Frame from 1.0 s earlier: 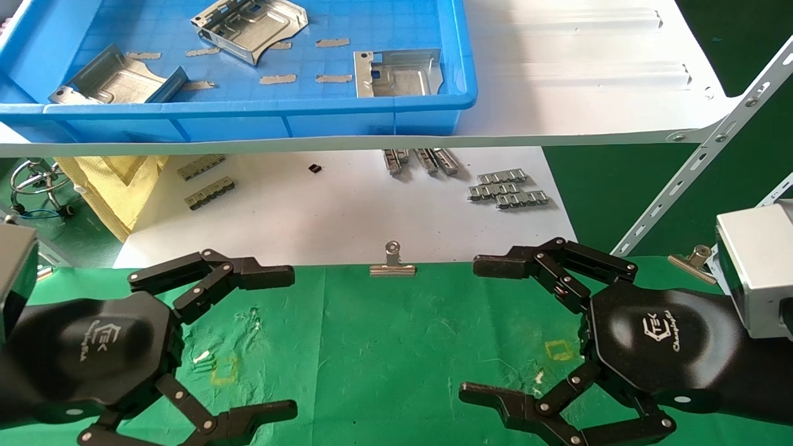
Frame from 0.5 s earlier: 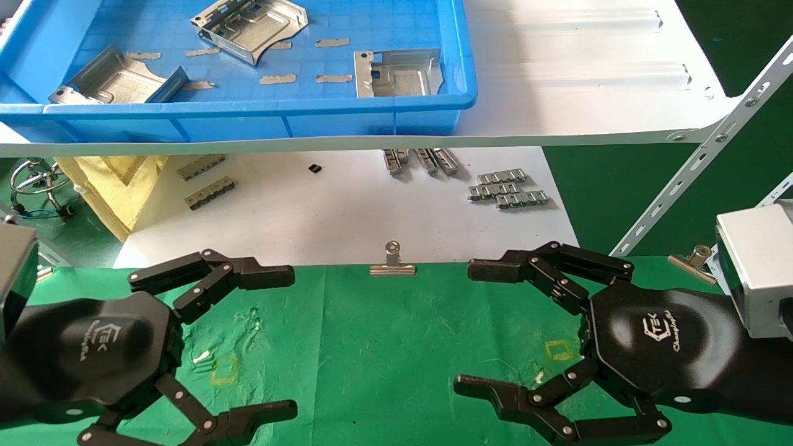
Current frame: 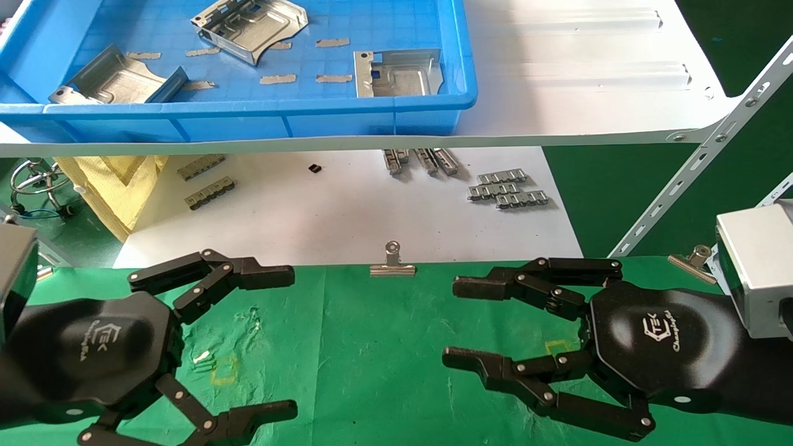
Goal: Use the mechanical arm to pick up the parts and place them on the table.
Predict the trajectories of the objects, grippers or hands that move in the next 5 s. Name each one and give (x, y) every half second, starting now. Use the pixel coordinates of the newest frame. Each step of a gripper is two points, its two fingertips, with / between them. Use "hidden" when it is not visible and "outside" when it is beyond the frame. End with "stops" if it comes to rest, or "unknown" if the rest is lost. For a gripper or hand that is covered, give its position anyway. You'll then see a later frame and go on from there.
stamped metal bracket: (250, 26) (250, 26) (250, 26) (250, 26) (250, 26) (251, 26) (255, 27) (292, 24) (304, 122) (234, 261) (208, 346)
robot's left gripper: (291, 396)/(290, 287) (292, 394)/(291, 285) (296, 230)/(278, 143) outside (274, 12)/outside (254, 14)/outside (245, 9)/outside outside (319, 68)/(316, 58) (243, 195)/(241, 185) (225, 309)/(225, 301)
robot's right gripper: (495, 353)/(498, 291) (489, 330)/(490, 309) (488, 322)/(488, 316) (488, 321)/(488, 317) (488, 322)/(488, 317) (488, 327)/(489, 312) (492, 345)/(494, 296) (503, 367)/(505, 282) (508, 375)/(510, 277) stops

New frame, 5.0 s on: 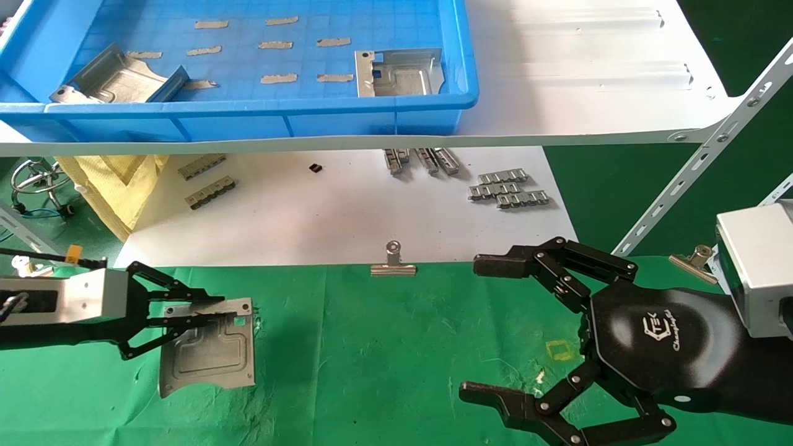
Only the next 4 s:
stamped metal bracket: (208, 346) (218, 368) (222, 362) stops
robot's left gripper: (225, 309)/(225, 301) (232, 332)/(233, 323) (240, 309)/(237, 288) (243, 309)/(231, 271) (252, 305)/(237, 252) (264, 301)/(249, 241) (277, 319)/(265, 245) (289, 381)/(286, 278) (292, 409)/(293, 294)

